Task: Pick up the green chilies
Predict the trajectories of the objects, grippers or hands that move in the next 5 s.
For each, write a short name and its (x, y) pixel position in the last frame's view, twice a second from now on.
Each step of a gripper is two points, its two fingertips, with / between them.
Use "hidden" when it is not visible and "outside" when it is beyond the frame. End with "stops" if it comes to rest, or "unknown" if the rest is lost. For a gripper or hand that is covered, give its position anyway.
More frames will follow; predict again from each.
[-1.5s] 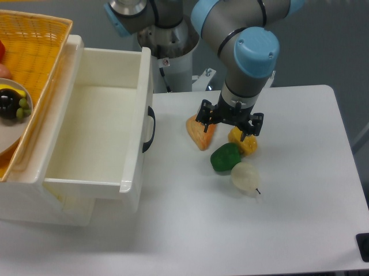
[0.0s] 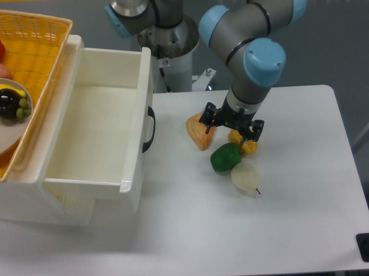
green bell pepper: (225, 157) (225, 157) (225, 157) (226, 157) (226, 158) (226, 158) (226, 158) (226, 158) (225, 159) (228, 161) (232, 162)
pale pear: (246, 177) (246, 177) (246, 177) (246, 177) (246, 178) (247, 179) (247, 180) (248, 181) (248, 180) (247, 180) (252, 188)
gripper: (239, 142)/(208, 131) (233, 151)/(207, 133) (226, 157)/(202, 138) (228, 163)/(205, 144) (231, 167)/(208, 148) (232, 168)/(209, 150) (234, 167)/(213, 146) (233, 168)/(212, 148) (231, 167)/(215, 152) (227, 163)/(219, 156) (230, 161)/(223, 154)

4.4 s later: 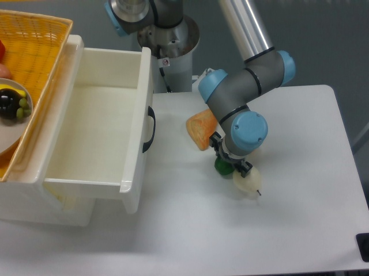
green bell pepper: (227, 161) (231, 162) (234, 162) (234, 162) (234, 162) (234, 162) (234, 162) (234, 162) (234, 161) (236, 157) (237, 154)
pale pear: (247, 179) (251, 187) (249, 191) (243, 194) stops
gripper: (227, 164)/(219, 156) (231, 162)/(223, 155) (241, 165)/(218, 145) (245, 167)/(221, 148) (245, 166)/(222, 147) (246, 166)/(222, 149) (246, 166)/(222, 149) (245, 166)/(221, 149) (240, 162)/(229, 154) (245, 159)/(234, 151) (239, 144)/(227, 136)

